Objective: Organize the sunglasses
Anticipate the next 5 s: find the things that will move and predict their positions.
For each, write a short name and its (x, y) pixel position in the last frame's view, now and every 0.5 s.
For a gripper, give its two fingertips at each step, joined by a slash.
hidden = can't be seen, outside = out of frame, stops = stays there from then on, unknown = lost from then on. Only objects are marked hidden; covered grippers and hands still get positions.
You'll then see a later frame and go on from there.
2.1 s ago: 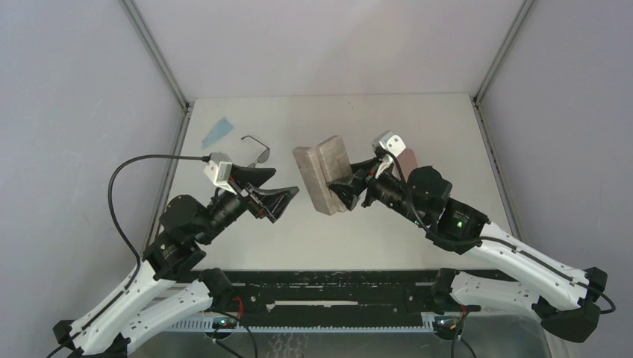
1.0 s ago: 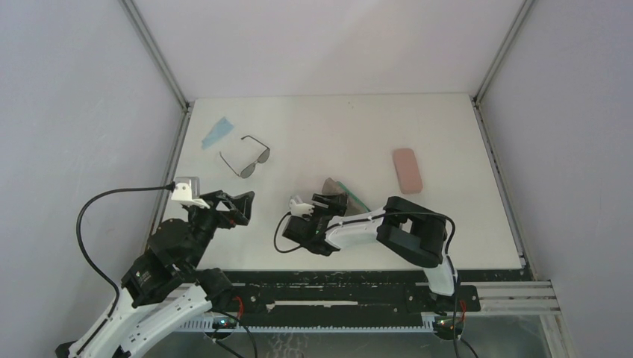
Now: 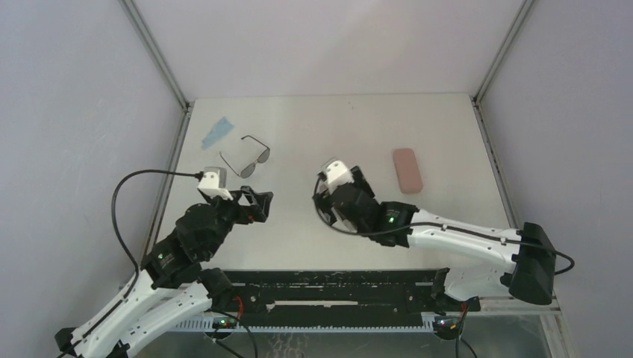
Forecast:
grey glasses case with green lining: (343, 207) (343, 207) (343, 207) (343, 208) (335, 210) stops
left gripper: (265, 221)/(273, 193) (273, 222)/(281, 197) (282, 224)/(289, 201) (287, 225)/(294, 203) (284, 225)/(291, 202) (281, 224)/(288, 200) (278, 225)/(286, 201) (278, 227)/(286, 201) stops
right gripper: (320, 212)/(333, 223) (338, 212)/(344, 211) (356, 212)/(355, 199) (364, 214)/(358, 193) (349, 223)/(344, 198) (335, 228)/(331, 201) (339, 226)/(337, 197) (346, 216)/(347, 189) (348, 205)/(351, 183) (350, 196)/(350, 179) (356, 198)/(352, 187)

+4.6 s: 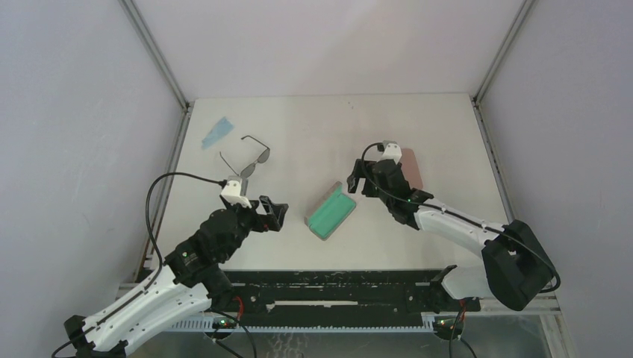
grey glasses case with green lining: (330, 211) (330, 211) (330, 211) (330, 211) (331, 207) (332, 201) (333, 194) (334, 190) (335, 192) (335, 195) (336, 197)
left gripper: (280, 230)/(288, 205) (280, 230)/(288, 205) (278, 228)/(286, 203) (278, 228)/(284, 203) (278, 226)/(282, 202) (273, 201)/(273, 177) (265, 158)/(258, 132) (256, 126)/(244, 101) (244, 119)/(232, 96) (232, 111)/(219, 91) (225, 112)/(212, 91)
right gripper: (350, 193)/(349, 178) (359, 200)/(353, 191) (354, 205)/(347, 200) (353, 202)/(346, 199) (356, 201)/(350, 198) (359, 202)/(354, 197) (361, 204)/(357, 195) (362, 205)/(358, 195) (360, 207)/(357, 197) stops

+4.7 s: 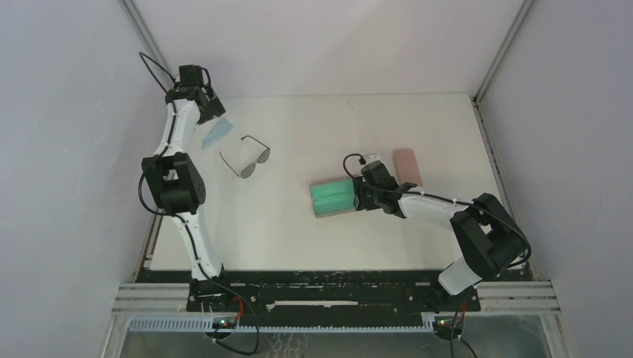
left gripper: (226, 112)/(213, 91) (225, 113)/(211, 91) (224, 114)/(209, 91) (222, 110)/(209, 84) (221, 105)/(210, 77) (228, 102)/(215, 73) (235, 96)/(219, 67) (235, 104)/(222, 75) (228, 121)/(215, 95) (217, 125)/(202, 99) (210, 132)/(196, 105)

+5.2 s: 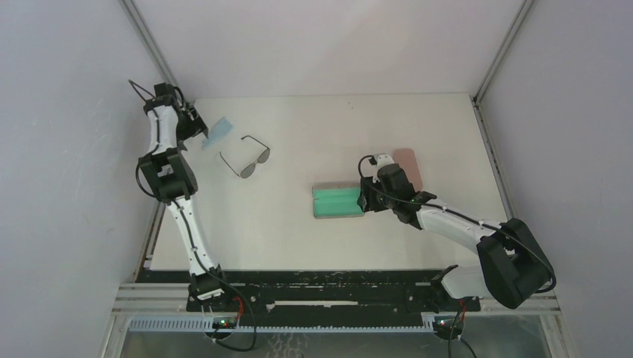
light blue cleaning cloth: (217, 133) (217, 133) (217, 133) (217, 133) (217, 133) (217, 132) (217, 132) (218, 131) (221, 131) (245, 133) (268, 135)
left gripper: (208, 136)/(194, 108) (217, 130)/(201, 101) (231, 109)/(217, 81) (224, 112)/(210, 85) (215, 116)/(202, 89) (209, 120)/(196, 94) (208, 128)/(200, 110) (207, 136)/(205, 126) (210, 143)/(212, 139) (236, 136)/(238, 132) (262, 129)/(264, 126)

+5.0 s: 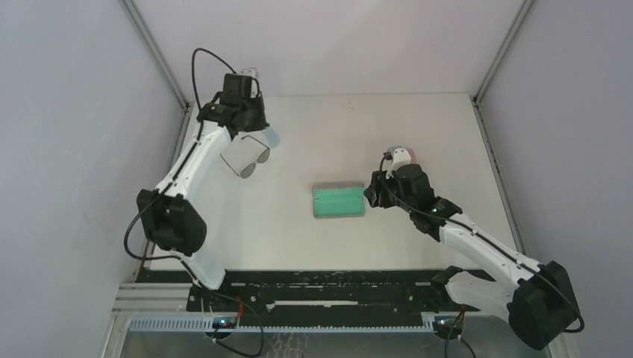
light blue cleaning cloth: (270, 136) (309, 193) (354, 233) (351, 247) (346, 250) (345, 250) (345, 245) (345, 236) (343, 234) (340, 239) (341, 242)
left gripper: (264, 129)/(266, 126) (306, 186)/(309, 182) (344, 227)/(347, 223) (328, 249)/(331, 245) (321, 254)/(325, 248) (321, 253)/(326, 247) (321, 251)/(326, 246) (321, 247)/(324, 242) (318, 245)/(323, 239) stops
right gripper: (372, 207)/(364, 193) (382, 210)/(375, 194) (387, 217)/(381, 200) (385, 221)/(379, 206) (379, 232)/(373, 222) (372, 247)/(367, 241) (371, 245)/(366, 239) (370, 235)/(366, 228) (367, 234)/(362, 227) (361, 240)/(356, 235) (362, 240)/(358, 235)

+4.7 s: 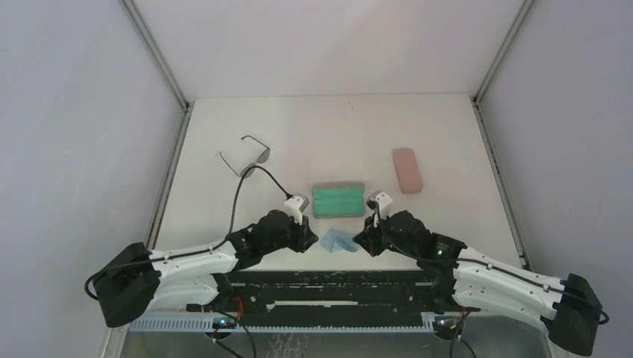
left gripper: (311, 246)/(318, 238) (318, 241)/(325, 233) (325, 236)/(332, 229) (335, 241)/(344, 230) (346, 246)/(356, 232) (345, 248)/(356, 234) (341, 249)/(351, 237) (338, 248)/(348, 237) (341, 248)/(352, 235) (346, 248)/(358, 234) (340, 250)/(352, 238)
right gripper: (358, 243)/(353, 238) (366, 237)/(362, 232) (375, 231)/(371, 226) stops

